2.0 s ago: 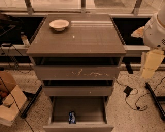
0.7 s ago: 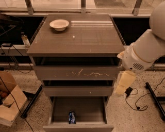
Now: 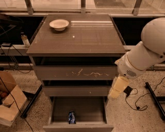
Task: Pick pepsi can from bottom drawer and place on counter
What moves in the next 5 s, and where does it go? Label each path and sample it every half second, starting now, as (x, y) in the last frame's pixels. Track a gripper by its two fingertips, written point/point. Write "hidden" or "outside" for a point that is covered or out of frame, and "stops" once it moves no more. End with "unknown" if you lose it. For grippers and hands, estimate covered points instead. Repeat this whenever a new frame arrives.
robot gripper with yellow fingers: (111, 98)/(115, 63) (105, 99)/(114, 68) (98, 100)/(109, 73) (90, 102)/(104, 78) (82, 104)/(98, 83) (80, 105)/(96, 86) (77, 105)/(94, 89) (72, 106)/(90, 93) (69, 106)/(88, 96) (67, 107)/(86, 98) (65, 106)/(84, 100)

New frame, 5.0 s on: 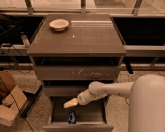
robot gripper with yellow fingers: (65, 106)/(84, 100) (62, 108)/(82, 104) (62, 109)/(81, 105) (59, 109)/(79, 107) (59, 109)/(78, 109) (59, 110)/(78, 111) (60, 111)/(78, 113) (61, 113)/(79, 115) (63, 115)/(78, 117) (66, 118)/(75, 118) (67, 118)/(75, 118)

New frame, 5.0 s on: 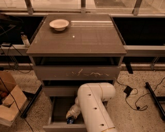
blue pepsi can: (71, 118) (70, 117) (68, 118) (68, 116) (69, 113) (81, 103) (90, 95) (90, 93) (90, 88) (87, 81) (84, 74)
robot gripper with yellow fingers: (67, 118)/(75, 118) (66, 117)/(73, 117) (65, 117)/(69, 115) (65, 116)/(69, 113) (66, 115)/(69, 111) (79, 106)/(83, 101) (88, 98)/(92, 92) (88, 97)/(91, 90) (86, 94)/(90, 84) (83, 87)/(86, 75) (80, 81)/(83, 67)

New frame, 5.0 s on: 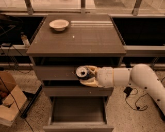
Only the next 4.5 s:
blue pepsi can: (84, 74) (79, 65) (74, 56) (71, 44) (70, 34) (72, 29) (75, 23) (79, 24) (82, 27) (85, 31)
robot gripper with yellow fingers: (80, 81)/(83, 67) (75, 74)/(78, 58) (71, 65)/(73, 49) (68, 53)/(71, 36) (68, 43)/(71, 27) (69, 36)/(73, 22) (70, 28)/(76, 18) (74, 28)/(79, 19) (77, 31)/(82, 22) (80, 34)/(85, 26)

